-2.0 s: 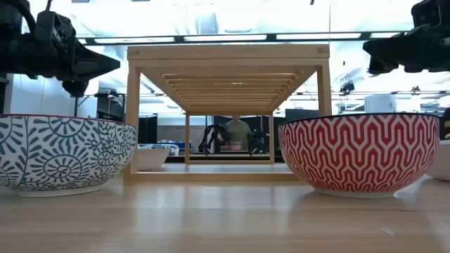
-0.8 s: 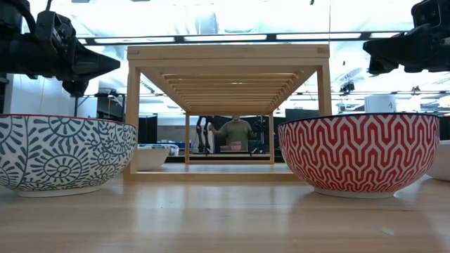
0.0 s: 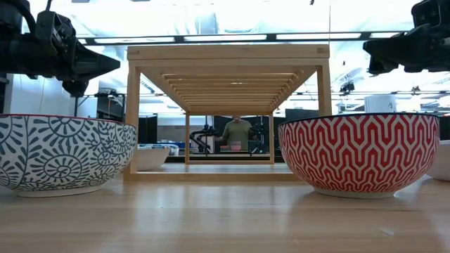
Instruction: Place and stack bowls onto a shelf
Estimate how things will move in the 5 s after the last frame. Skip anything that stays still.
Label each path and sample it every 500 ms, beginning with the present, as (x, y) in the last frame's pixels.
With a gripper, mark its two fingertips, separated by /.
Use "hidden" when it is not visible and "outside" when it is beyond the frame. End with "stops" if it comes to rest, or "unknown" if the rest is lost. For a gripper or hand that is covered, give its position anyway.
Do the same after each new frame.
red patterned ceramic bowl: (359, 155) (359, 155) (359, 155) (359, 155) (359, 155) (359, 155) (359, 155) (359, 155) (360, 154) (363, 146) (323, 54)
robot's left gripper: (119, 65)/(119, 65) (118, 42)/(118, 42) (117, 40)/(117, 40) (117, 39)/(117, 39) (117, 41)/(117, 41) (117, 45)/(117, 45) stops
robot's right gripper: (364, 58)/(364, 58) (353, 31)/(352, 31) outside outside (440, 17)/(440, 17) (420, 80)/(419, 80) (415, 77)/(415, 77) (410, 64)/(384, 86) (444, 136)/(386, 145) (422, 148)/(403, 150) outside

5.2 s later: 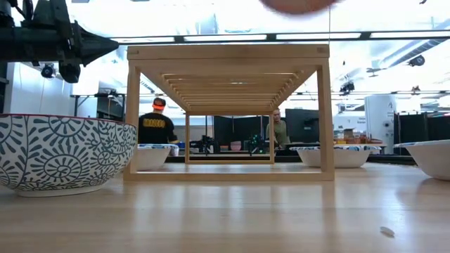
red patterned ceramic bowl: (298, 0) (256, 0) (242, 33) hidden hidden hidden hidden hidden hidden hidden hidden
robot's left gripper: (117, 45)/(117, 45) (115, 36)/(115, 36) (109, 29)/(109, 29) (110, 30)/(110, 30) (110, 30)/(110, 30) (110, 30)/(110, 30) (109, 30)/(109, 30) (123, 36)/(123, 36) (127, 55)/(127, 55) (130, 93)/(130, 93) (125, 114)/(125, 114)
robot's right gripper: outside outside (240, 31)/(240, 31) (231, 59)/(231, 59) (238, 75)/(238, 75) (239, 78)/(238, 78) (236, 67)/(236, 68) (242, 7)/(241, 12) outside outside outside

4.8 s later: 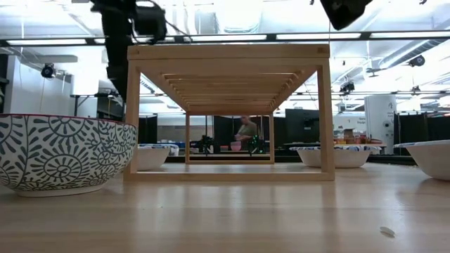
white paper bowl with blue rim: (138, 156) (138, 156) (138, 156) (138, 156) (138, 156) (131, 153) (123, 123) (123, 74) (151, 20) (191, 16) (216, 24)
robot's left gripper: (129, 104)/(129, 104) (114, 123)/(114, 123) (108, 134)/(104, 134) (107, 146)/(99, 149) (108, 148)/(104, 150) (101, 146)/(101, 146) (105, 109)/(105, 109) (111, 62)/(111, 62) (123, 2)/(123, 2) (157, 4)/(157, 4) (182, 25)/(181, 25)

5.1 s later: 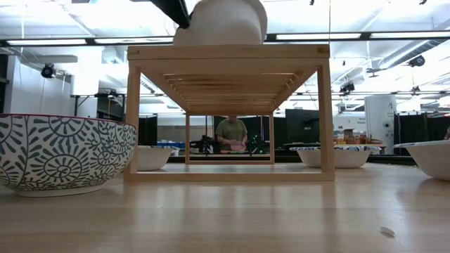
white paper bowl with blue rim: (221, 26) (224, 46) stops
robot's left gripper: (185, 27)/(184, 27) (188, 35)/(185, 35) (174, 27)/(169, 26) (148, 52)/(146, 50) (130, 88)/(129, 87) (133, 87)/(131, 88) (135, 82)/(136, 84) stops
robot's right gripper: outside outside outside outside outside outside (339, 49)/(342, 52) (365, 73)/(366, 76) (360, 107)/(355, 105) (348, 126)/(345, 123) (350, 148)/(348, 142)

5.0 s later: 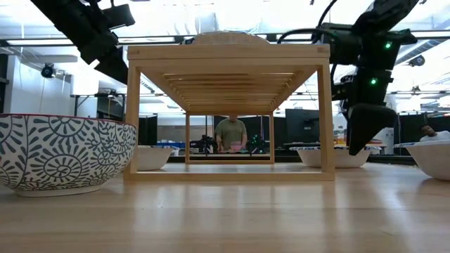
white paper bowl with blue rim: (335, 156) (335, 154) (340, 143) (312, 76) (277, 52) (242, 28) (223, 18) (226, 28) (226, 31) (226, 38) (226, 43)
robot's right gripper: (350, 148)/(348, 142) (347, 147)/(346, 144) (342, 127)/(342, 127) (314, 56)/(314, 56) outside outside (255, 13)/(255, 13) (256, 15)/(256, 15) (254, 21)/(254, 21) (256, 23)/(252, 19) outside

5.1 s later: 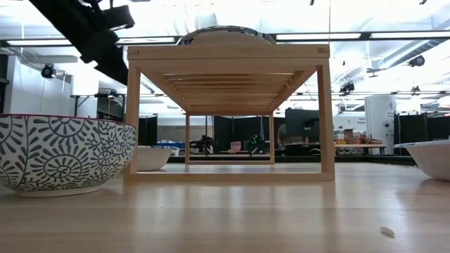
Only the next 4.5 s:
blue patterned bowl with red rim: hidden hidden hidden hidden hidden (42, 132) (78, 100) (136, 45) (184, 2) hidden
robot's left gripper: (134, 84)/(136, 86) (91, 99)/(92, 99) (52, 112)/(54, 114) (49, 133)/(52, 136) (44, 150)/(45, 155) (44, 144)/(44, 144) (51, 96)/(51, 96) (139, 7)/(139, 6) (187, 18)/(187, 18) (206, 49)/(206, 49)
robot's right gripper: outside outside (293, 3)/(293, 5) (290, 6)/(289, 8) (289, 6)/(289, 8) (289, 5)/(288, 7) outside/(294, 1) (308, 1)/(306, 3) (329, 10)/(327, 12) (341, 11)/(338, 13)

